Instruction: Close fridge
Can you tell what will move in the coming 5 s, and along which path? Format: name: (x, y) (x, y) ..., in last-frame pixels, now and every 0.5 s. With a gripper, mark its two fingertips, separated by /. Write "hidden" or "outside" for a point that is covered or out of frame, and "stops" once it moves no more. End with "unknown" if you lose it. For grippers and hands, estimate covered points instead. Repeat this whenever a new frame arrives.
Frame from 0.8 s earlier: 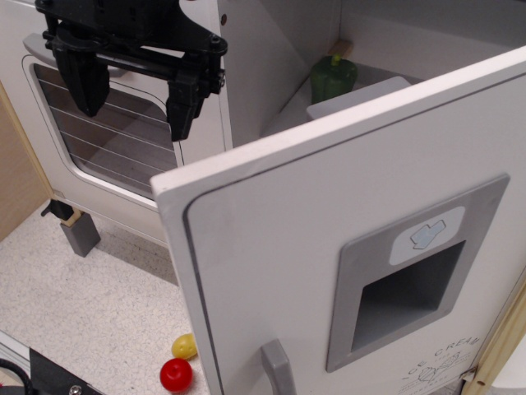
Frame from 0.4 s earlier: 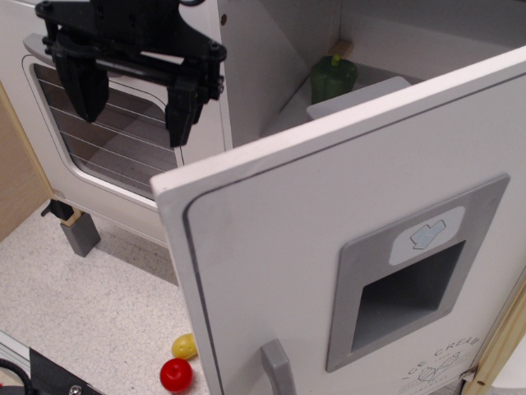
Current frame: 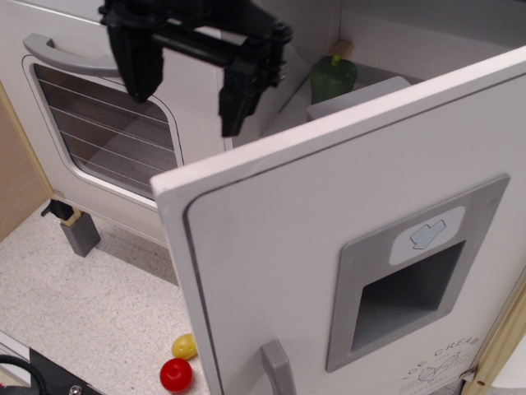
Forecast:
white toy fridge door: (374, 251) (374, 251) (374, 251) (374, 251) (366, 238) (356, 206) (354, 181) (354, 181) (354, 179) (358, 164) (367, 151)
black robot gripper: (141, 102)/(229, 136) (205, 72)/(309, 110) (249, 65)/(369, 108) (246, 103)/(355, 159) (239, 97)/(343, 149) (233, 54)/(330, 97) (225, 15)/(325, 50) (214, 93)/(310, 141) (235, 170)/(320, 211) (250, 179)/(328, 210) (265, 154)/(339, 174)

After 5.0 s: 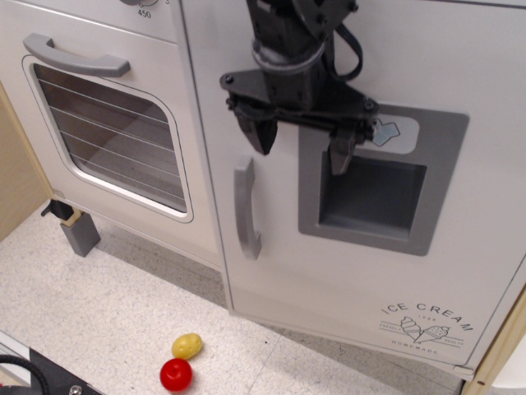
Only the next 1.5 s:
white toy fridge door: (367, 151) (378, 140) (379, 138) (381, 135)
black robot gripper: (265, 154)/(339, 174) (265, 129)/(337, 142) (251, 135)/(323, 150) (237, 142)/(309, 157)

